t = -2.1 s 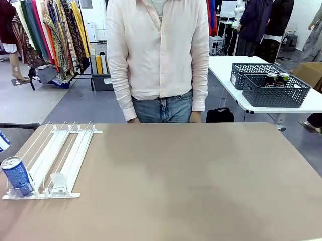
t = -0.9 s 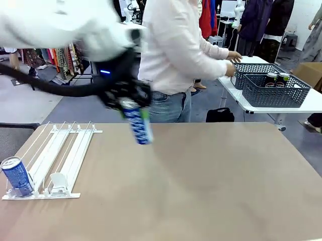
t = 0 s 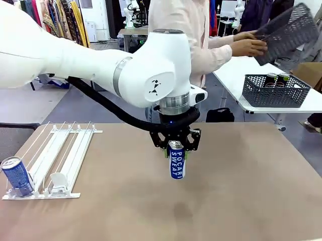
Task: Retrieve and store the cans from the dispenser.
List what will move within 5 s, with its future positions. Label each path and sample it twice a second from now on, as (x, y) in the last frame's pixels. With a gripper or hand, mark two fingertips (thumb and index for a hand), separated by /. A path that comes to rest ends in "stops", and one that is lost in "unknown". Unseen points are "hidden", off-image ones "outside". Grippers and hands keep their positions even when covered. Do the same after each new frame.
blue Pocari Sweat can: (177, 160) (180, 166) (172, 168) (171, 166) (171, 166) (171, 166) (171, 166) (197, 146) (266, 139) (266, 155) (266, 155)
dark gray plastic basket: (285, 34) (271, 115) (261, 150) stops
human hand on the left: (262, 42)/(268, 48) (228, 93)/(231, 106) (223, 115)/(224, 130) outside outside outside (170, 117)/(171, 123) (193, 131)/(201, 128) (261, 140)/(278, 127) (248, 147)/(264, 140) (162, 111)/(158, 117)
human hand on the right: (254, 38)/(261, 34) (266, 94)/(275, 94) (264, 121)/(273, 125) (214, 116)/(221, 118) (194, 123)/(197, 129) (189, 124)/(192, 131) (195, 124)/(198, 131) (209, 124)/(212, 131) outside outside (203, 126)/(205, 133)
robot's left gripper: (186, 158)/(169, 156) (188, 164)/(171, 161) (179, 166)/(165, 164) (180, 166)/(163, 163) (183, 160)/(157, 157) (155, 116)/(131, 125) (47, 96)/(44, 123) (29, 106)/(29, 133) (32, 104)/(31, 131) (32, 104)/(31, 131) (39, 130)/(29, 146)

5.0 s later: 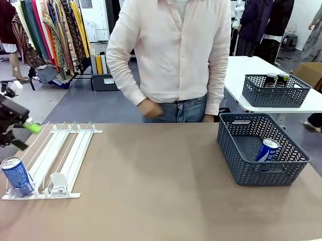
blue Pocari Sweat can: (18, 177) (18, 177) (18, 177) (18, 177) (18, 177) (18, 177) (18, 177) (18, 177) (18, 178) (12, 168) (2, 126)
human hand on the left: (162, 111)/(158, 117) (143, 131)/(140, 139) (137, 133)/(134, 140) outside outside outside outside outside outside outside outside
human hand on the right: (203, 126)/(205, 133) (190, 124)/(193, 132) (192, 129)/(195, 136) (198, 128)/(201, 135) (203, 128)/(206, 136) (207, 129)/(209, 136) (210, 130)/(213, 137) (209, 130)/(211, 137) stops
robot's left gripper: (39, 130)/(29, 146) outside outside (2, 146)/outside (14, 159)/outside (27, 164)/outside (29, 168)/(0, 170) (26, 171)/(5, 173) (24, 172)/(7, 173) (19, 165)/(0, 166) outside

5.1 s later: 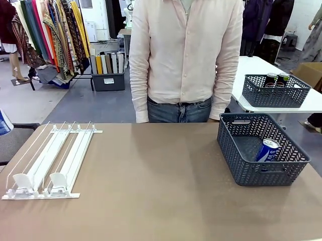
blue Pocari Sweat can: (0, 116) (5, 115) (60, 111) (138, 117) (153, 132) (168, 146) (175, 153) (175, 155) (176, 156) (176, 158) (176, 159)
robot's left gripper: outside outside (54, 101)/(37, 101) (168, 110)/(151, 110) (183, 144)/(167, 141) (183, 149)/(166, 146) (183, 160)/(168, 157) (185, 160)/(166, 158) (181, 149)/(156, 147) (160, 112)/(137, 117) (160, 112)/(137, 117)

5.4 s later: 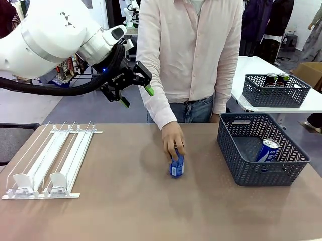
blue Pocari Sweat can: (266, 155) (266, 155) (266, 155) (266, 155) (266, 155) (266, 155) (266, 155) (296, 104) (288, 58) (265, 70) (264, 74)
blue Pocari Sweat can: (177, 161) (212, 120) (251, 132) (252, 140) (252, 140) (252, 140) (252, 140) (271, 97) (269, 57) hidden (252, 74)
dark gray plastic basket: (261, 150) (261, 150) (261, 150) (261, 150) (261, 150) (261, 150) (261, 150) (280, 103) (277, 60) (257, 72) (260, 78)
human hand on the left: (182, 146)/(183, 155) (214, 104)/(218, 109) (257, 122)/(263, 126) (234, 103)/(241, 108) (143, 128)/(140, 135) (159, 122)/(155, 129) (220, 129)/(220, 145) (272, 90)/(276, 100) (284, 51)/(289, 57) (271, 62)/(273, 67) (262, 61)/(265, 65)
human hand on the right: (209, 126)/(211, 133) (212, 125)/(214, 132) (213, 124)/(216, 131) (209, 124)/(211, 131) (194, 126)/(197, 133) (200, 121)/(204, 127) (262, 129)/(270, 127) (278, 81)/(288, 81) (264, 46)/(270, 43) outside outside
robot's left gripper: (152, 95)/(130, 106) (148, 104)/(126, 114) (34, 73)/(28, 99) (16, 88)/(20, 117) (10, 79)/(14, 108) stops

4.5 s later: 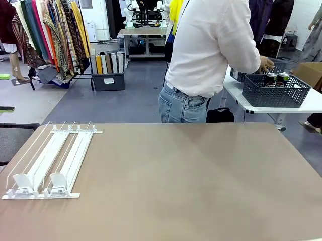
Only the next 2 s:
dark gray plastic basket: (257, 72) (260, 78) stops
human hand on the left: (271, 62)/(273, 67) (262, 61)/(265, 65) (209, 113)/(206, 119) (149, 128)/(146, 136) (138, 130)/(135, 137)
human hand on the right: outside outside (234, 91)/(237, 96) (201, 125)/(204, 132) (192, 126)/(195, 133)

